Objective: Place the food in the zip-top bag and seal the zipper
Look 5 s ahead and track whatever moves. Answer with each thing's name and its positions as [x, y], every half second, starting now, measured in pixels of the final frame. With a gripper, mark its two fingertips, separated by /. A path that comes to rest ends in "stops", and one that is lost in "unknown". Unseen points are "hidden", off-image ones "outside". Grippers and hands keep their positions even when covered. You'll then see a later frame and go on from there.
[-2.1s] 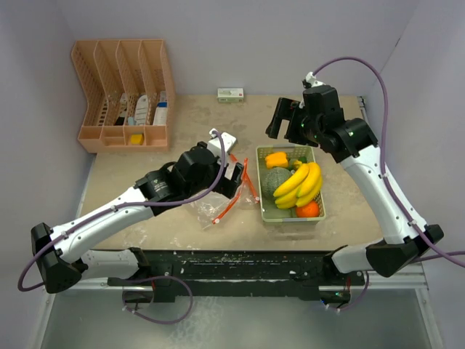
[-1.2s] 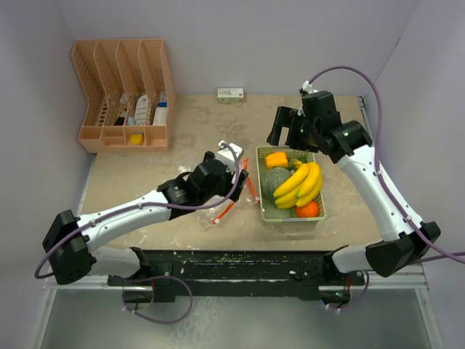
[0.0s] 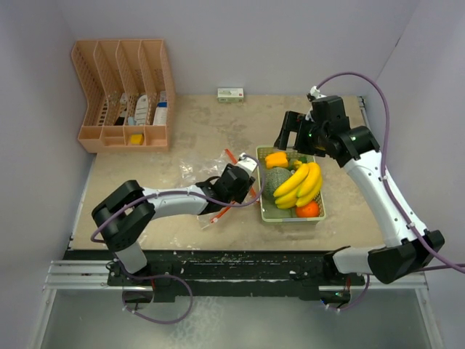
clear zip-top bag with orange zipper: [214, 185] [214, 176] [217, 169] [227, 162] [237, 151] [240, 152] [240, 152] [249, 153] [256, 152] [262, 151] [264, 151]
robot's left gripper: [230, 182]/[242, 190] [235, 182]/[235, 182] [230, 158]/[230, 158] [241, 151]/[241, 151] [253, 135]/[253, 135] [254, 138]/[254, 138] [256, 138]/[256, 138] [254, 142]/[255, 142] [242, 148]/[262, 149] [253, 150]/[277, 151] [263, 145]/[271, 145]
robot's right gripper: [276, 144]/[302, 149] [277, 145]/[303, 149] [266, 154]/[285, 153] [258, 168]/[272, 163] [254, 163]/[269, 160] [252, 158]/[262, 155] [252, 156]/[259, 155] [264, 154]/[264, 154] [276, 149]/[276, 149] stops

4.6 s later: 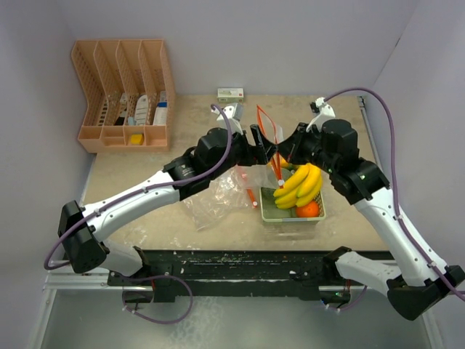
clear zip-top bag with orange zipper: [263, 151] [264, 151] [263, 146] [221, 142] [208, 153] [215, 163] [220, 170] [221, 170] [222, 170] [225, 170] [228, 164]
bunch of yellow bananas: [299, 185] [299, 185] [299, 185] [299, 185] [299, 185] [299, 185] [299, 185] [300, 186] [303, 181] [283, 171] [266, 170]
robot's left gripper: [256, 147]/[277, 147] [265, 145]/[268, 145] [236, 145]/[236, 145] [216, 141]/[216, 141] [209, 153]/[209, 153] [221, 172]/[221, 172] [227, 170]/[227, 170] [227, 170]/[227, 170] [228, 170]/[228, 170] [230, 172]/[230, 172] [237, 164]/[237, 164]
robot's right gripper: [276, 146]/[276, 146] [279, 145]/[279, 145] [301, 153]/[301, 153] [275, 148]/[295, 148] [285, 163]/[312, 171] [299, 163]/[326, 173] [296, 167]/[322, 173] [295, 175]/[319, 180] [302, 168]/[324, 172] [279, 154]/[296, 154] [263, 158]/[274, 159]

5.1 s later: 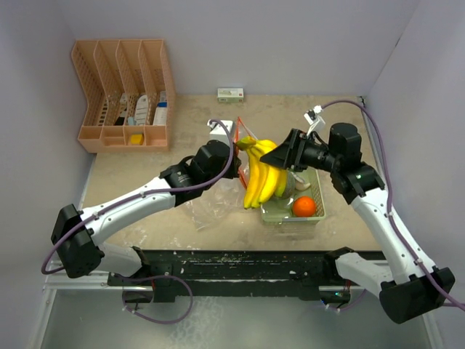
clear zip-top bag with orange zipper: [229, 161] [229, 157] [227, 155] [230, 162] [242, 171] [243, 173] [239, 173] [239, 173] [238, 173] [237, 173] [228, 178]
bunch of yellow bananas: [263, 170] [265, 170] [267, 168] [267, 170] [280, 183] [286, 185] [283, 179] [278, 180] [273, 181] [267, 181] [259, 181]
robot's left gripper: [240, 161]/[240, 161] [243, 157]/[243, 157] [245, 154]/[245, 154] [255, 165]/[255, 165] [256, 169]/[256, 169] [237, 169]/[237, 169] [241, 172]/[241, 172] [242, 171]/[242, 171] [243, 169]/[243, 169] [248, 170]/[248, 170] [250, 179]/[250, 179]
robot's right gripper: [262, 158]/[273, 160] [261, 155]/[273, 159] [266, 160]/[281, 166] [263, 153]/[277, 158] [273, 169]/[292, 174] [286, 176]/[306, 180] [277, 165]/[295, 166] [264, 160]/[279, 161] [264, 170]/[279, 174] [261, 169]/[279, 172] [251, 166]/[268, 168]

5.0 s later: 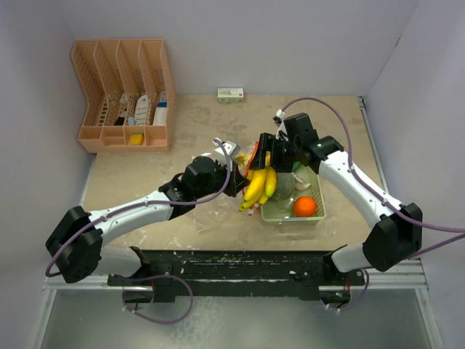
clear zip-top bag with orange zipper: [227, 179] [225, 186] [226, 187] [227, 188] [227, 186] [228, 183] [229, 183] [230, 186] [224, 194] [220, 199] [219, 200]
bunch of yellow bananas: [259, 181] [259, 186] [260, 187] [260, 188] [259, 185] [259, 180] [259, 181] [256, 190] [251, 201] stops
robot's left gripper: [250, 182]/[250, 182] [253, 189]/[253, 189] [255, 191]/[255, 191] [255, 189]/[255, 189] [253, 187]/[253, 187] [254, 182]/[254, 182] [261, 170]/[261, 170] [265, 176]/[265, 176] [255, 196]/[255, 196] [247, 204]/[247, 204] [249, 202]/[249, 202]
robot's right gripper: [251, 167]/[268, 170] [246, 171]/[267, 171] [253, 168]/[276, 167] [268, 187]/[285, 187] [269, 189]/[270, 189] [272, 178]/[273, 177] [274, 177]/[275, 177] [269, 164]/[269, 164] [275, 173]/[284, 171] [274, 193]/[283, 191] [266, 205]/[277, 202]

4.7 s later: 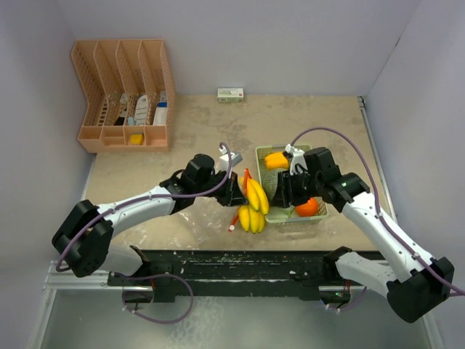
clear zip-top bag with orange zipper: [219, 200] [219, 200] [219, 200] [219, 198] [222, 189] [230, 175] [237, 170] [244, 175] [246, 181] [248, 186] [250, 184]
bunch of yellow bananas: [251, 204] [251, 204] [251, 204] [251, 202] [255, 190] [263, 175] [273, 185] [276, 179] [274, 181] stops
robot's left gripper: [248, 202]/[248, 202] [249, 202]/[249, 202] [249, 202]/[249, 202] [249, 202]/[249, 202] [254, 182]/[254, 182] [263, 169]/[263, 169] [263, 153]/[263, 153] [274, 168]/[274, 168] [281, 174]/[281, 174] [279, 168]/[279, 168] [278, 163]/[278, 163]
robot's right gripper: [271, 203]/[280, 201] [263, 204]/[274, 201] [261, 207]/[271, 205] [259, 206]/[266, 205] [261, 187]/[267, 186] [275, 174]/[282, 171] [284, 182]/[290, 177] [280, 163]/[288, 160] [274, 157]/[290, 155] [285, 164]/[312, 164] [304, 172]/[328, 179]

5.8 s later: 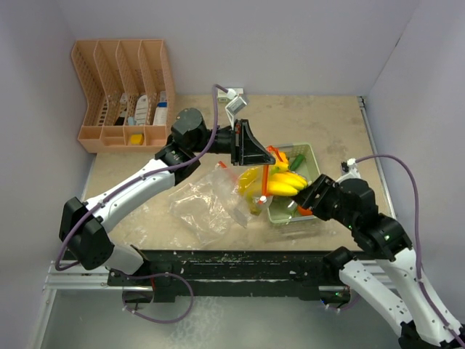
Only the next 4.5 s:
clear zip-top bag with orange zipper: [248, 187] [248, 181] [251, 174] [274, 164] [262, 163] [234, 174] [229, 179] [232, 180] [231, 179] [229, 176]
bunch of yellow bananas: [272, 182] [267, 175] [266, 169] [280, 165] [262, 167] [225, 178] [218, 182] [220, 183] [219, 182] [217, 180]
robot's left gripper: [275, 160]/[275, 160] [276, 159]/[276, 159] [275, 158]/[275, 158] [261, 162]/[261, 162] [224, 142]/[224, 142] [226, 150]/[226, 150] [225, 162]/[225, 162] [230, 163]/[230, 163] [229, 159]/[229, 159] [228, 157]/[228, 157]
robot's right gripper: [291, 195]/[303, 201] [280, 177]/[288, 185] [271, 169]/[277, 175] [291, 152]/[291, 152] [279, 146]/[279, 146] [270, 157]/[292, 159] [292, 157]/[313, 164] [299, 172]/[315, 177] [303, 173]/[306, 173] [300, 170]/[312, 170]

